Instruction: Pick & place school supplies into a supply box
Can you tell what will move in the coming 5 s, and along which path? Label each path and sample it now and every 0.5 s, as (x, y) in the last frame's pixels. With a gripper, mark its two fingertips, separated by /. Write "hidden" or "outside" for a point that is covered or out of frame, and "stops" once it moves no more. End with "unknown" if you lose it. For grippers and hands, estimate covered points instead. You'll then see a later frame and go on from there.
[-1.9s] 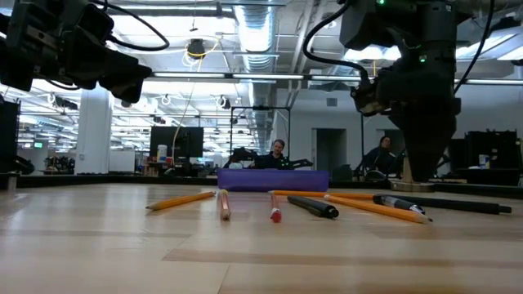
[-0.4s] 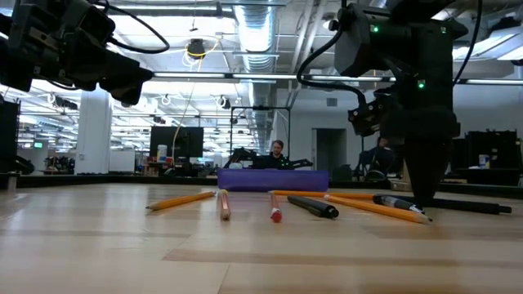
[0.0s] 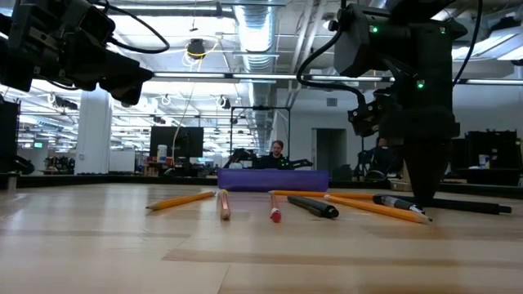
black pen: (446, 204) (446, 204) (448, 203) (448, 203) (449, 187) (428, 174) (354, 125) (300, 137) (284, 161) (284, 166) hidden
robot's right gripper: (424, 211)/(426, 208) (427, 210)/(429, 209) (428, 210)/(429, 209) (428, 210)/(429, 209) (428, 186)/(428, 186) (414, 175)/(414, 176) (344, 126)/(344, 126) (286, 137)/(287, 137) (279, 167)/(280, 167) stops

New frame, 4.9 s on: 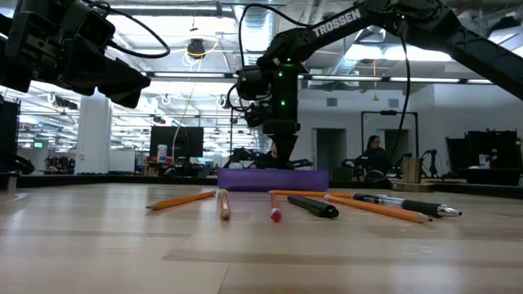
robot's left gripper: (150, 80)/(139, 74) (150, 80)/(139, 75) (150, 80)/(139, 75) (150, 80)/(139, 74) (151, 75)/(141, 67) (153, 64)/(143, 53) (166, 86)/(164, 75) (183, 106)/(185, 96) (185, 159)/(192, 154) (188, 152)/(198, 148) (178, 157)/(192, 156)
robot's right gripper: (283, 166)/(283, 166) (285, 167)/(285, 166) (287, 167)/(288, 166) (311, 142)/(312, 141) (323, 79)/(323, 82) (371, 122)/(373, 124) (399, 158)/(403, 156) (377, 134)/(382, 133) (372, 116)/(380, 116) (377, 118)/(383, 120) (386, 120)/(390, 122)

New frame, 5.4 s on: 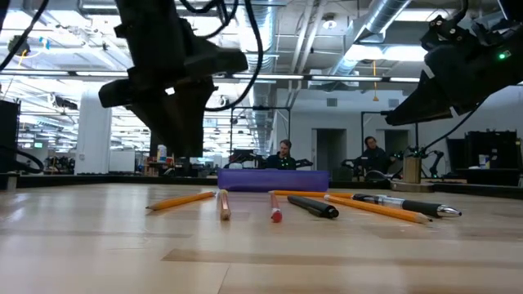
yellow pencil: (181, 200) (181, 200) (181, 200) (181, 200) (181, 200) (181, 200) (181, 200) (178, 200) (175, 200) (171, 200) (165, 199)
robot's left gripper: (183, 158)/(196, 158) (188, 161)/(201, 161) (187, 161)/(206, 160) (187, 162)/(206, 161) (183, 174)/(202, 173) (183, 190)/(203, 188) (186, 189)/(206, 188) (177, 216)/(197, 218) (176, 216)/(196, 217) (177, 217)/(181, 217) (179, 215)/(181, 215)

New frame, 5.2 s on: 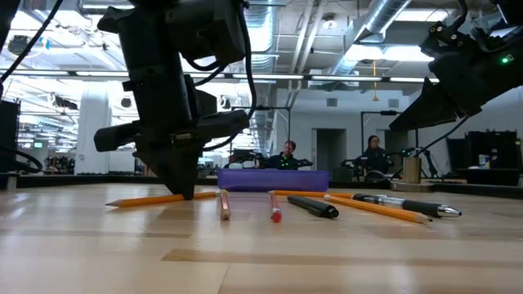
yellow pencil: (163, 199) (159, 197) (152, 194) (193, 145) (227, 101) (253, 111) (270, 145) hidden hidden hidden hidden
robot's left gripper: (178, 214)/(180, 214) (175, 199)/(177, 199) (169, 194)/(171, 195) (213, 153)/(215, 153) (239, 103)/(240, 103) (261, 112)/(262, 113) (274, 146)/(275, 147) (273, 167)/(273, 168) (278, 160)/(280, 163) (292, 104)/(295, 105) (318, 22)/(323, 18)
robot's right gripper: (391, 130)/(394, 130) (391, 130)/(394, 130) (391, 130)/(394, 130) (392, 130)/(395, 131) (393, 132)/(396, 133) (388, 136)/(392, 135) (385, 139)/(389, 138) (386, 141)/(390, 139) (388, 143)/(391, 140) (388, 144)/(391, 142) (371, 154)/(373, 155)

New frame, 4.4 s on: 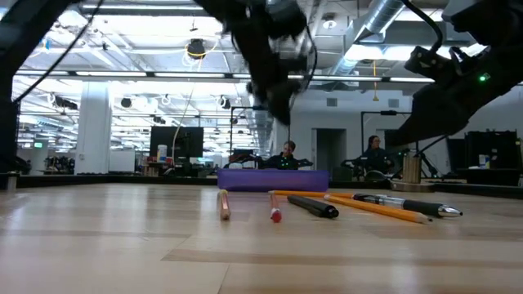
robot's left gripper: (286, 124)/(289, 126) (314, 30)/(319, 27) outside (260, 56)/(264, 46) (239, 78)/(242, 70) (191, 90)/(187, 82) (198, 81)/(194, 73) stops
robot's right gripper: (389, 146)/(392, 143) (372, 151)/(374, 152) (365, 145)/(365, 146) (366, 132)/(364, 137) (364, 111)/(362, 117) (345, 156)/(344, 159) (335, 168)/(332, 169) (330, 180)/(330, 181) (327, 186)/(327, 186) (324, 185)/(324, 185) (328, 193)/(328, 193)

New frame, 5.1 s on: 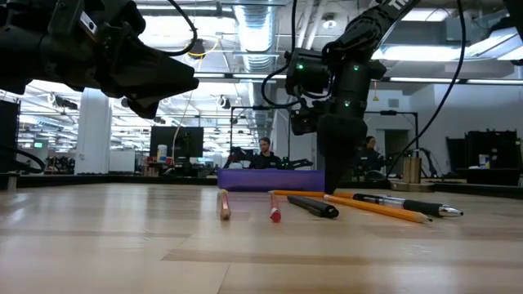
yellow pencil: (328, 195) (328, 195) (328, 195) (333, 195) (322, 170) (291, 129) (289, 150) (292, 165) (290, 174) stops
robot's left gripper: (198, 81)/(194, 73) (198, 81)/(194, 73) (198, 81)/(194, 73) (198, 81)/(194, 73) (198, 82)/(194, 74) (198, 82)/(194, 74) (198, 82)/(194, 74) (197, 84)/(194, 77) (204, 84)/(202, 78) (205, 68)/(205, 65) (143, 12)/outside
robot's right gripper: (328, 194)/(328, 194) (332, 210)/(332, 209) (329, 205)/(329, 205) (331, 200)/(331, 199) (326, 173)/(326, 173) (285, 123)/(285, 123) (284, 151)/(284, 151) (285, 160)/(286, 160) (297, 150)/(299, 149) (339, 124)/(340, 123) (337, 80)/(341, 83)

